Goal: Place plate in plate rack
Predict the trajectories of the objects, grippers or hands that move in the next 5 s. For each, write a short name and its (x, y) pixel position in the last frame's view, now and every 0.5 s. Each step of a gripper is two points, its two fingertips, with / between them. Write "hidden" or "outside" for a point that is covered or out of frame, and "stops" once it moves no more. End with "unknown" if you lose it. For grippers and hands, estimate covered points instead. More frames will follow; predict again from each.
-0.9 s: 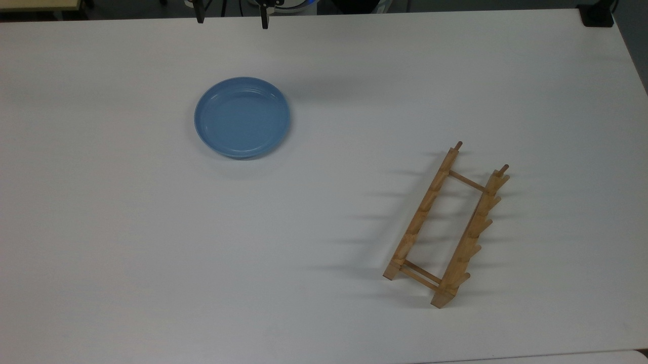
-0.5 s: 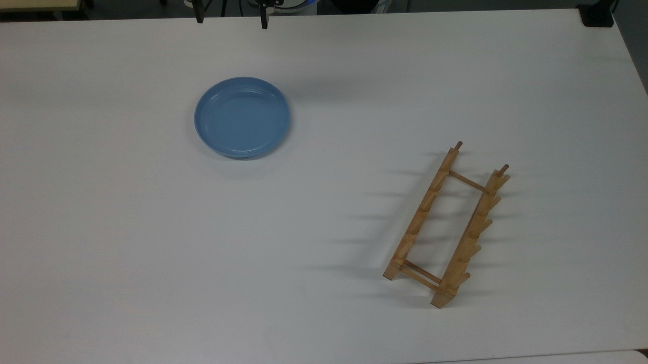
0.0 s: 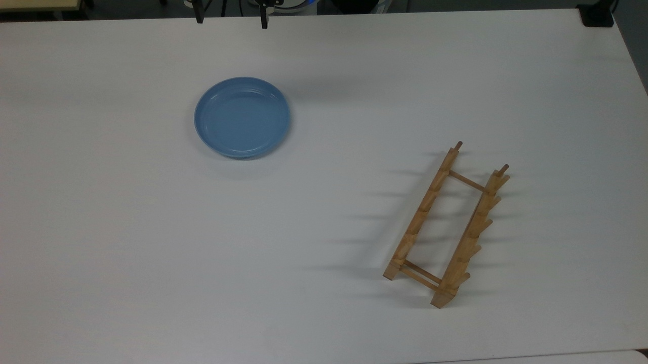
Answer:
blue plate: (242, 117) (242, 117) (242, 117) (242, 117) (242, 117) (242, 117) (243, 123) (242, 132) (268, 115) (320, 89) (395, 71)
black two-finger gripper: (199, 22)/(264, 27) (157, 26)/(219, 19) (134, 59)/(186, 56) (151, 95)/(198, 96) (166, 111)/(201, 115) (180, 117)/(210, 121) (194, 122)/(208, 125) (195, 124)/(200, 126) (212, 106)/(217, 106) (263, 70)/(269, 68) (348, 42)/(355, 38)

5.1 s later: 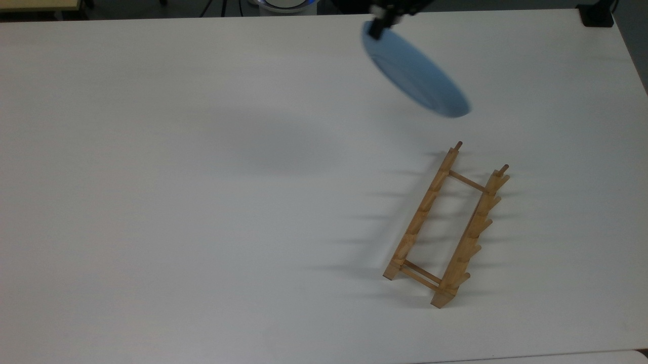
blue plate: (416, 69) (479, 80) (498, 122) (506, 139) (504, 143) (499, 147) (489, 154) stops
black two-finger gripper: (374, 37)/(381, 33) (450, 45)/(456, 44) (480, 93)/(485, 92) (489, 111)/(494, 110) (488, 116)/(493, 115) (484, 116)/(492, 119) (479, 101)/(502, 118) (475, 59)/(518, 79) (445, 4)/(483, 31) outside outside

